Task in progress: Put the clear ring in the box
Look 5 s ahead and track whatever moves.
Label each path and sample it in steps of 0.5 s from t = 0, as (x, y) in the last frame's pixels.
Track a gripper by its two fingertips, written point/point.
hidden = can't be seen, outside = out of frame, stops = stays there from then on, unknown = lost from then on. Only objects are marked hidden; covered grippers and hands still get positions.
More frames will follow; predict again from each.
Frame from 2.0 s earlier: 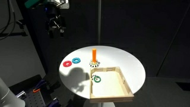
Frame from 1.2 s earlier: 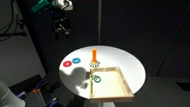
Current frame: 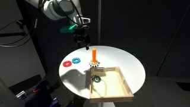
gripper: (88, 50)/(80, 49) (88, 51)/(80, 50) (89, 58)/(83, 55) (91, 60)/(85, 56) (91, 61)/(85, 57) (91, 63)/(86, 59) (92, 65)/(87, 61) (94, 65)/(89, 61) (95, 65)/(90, 61) stops

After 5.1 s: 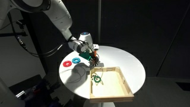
clear ring: (94, 61) (96, 60) (97, 56) (98, 51) (100, 48) (100, 51) (99, 60) (96, 73) (93, 82) (96, 86) (96, 86)
orange peg with striped base: (94, 58) (96, 58) (97, 58) (98, 58) stops
gripper: (96, 63)/(91, 60) (98, 63)/(93, 61) (99, 60)/(94, 57) (101, 53)/(95, 51) (102, 49)/(96, 47) (103, 53)/(97, 50) (100, 62)/(95, 59) (96, 76)/(92, 71) (91, 84)/(87, 78) (91, 84)/(87, 78) (92, 76)/(87, 70)

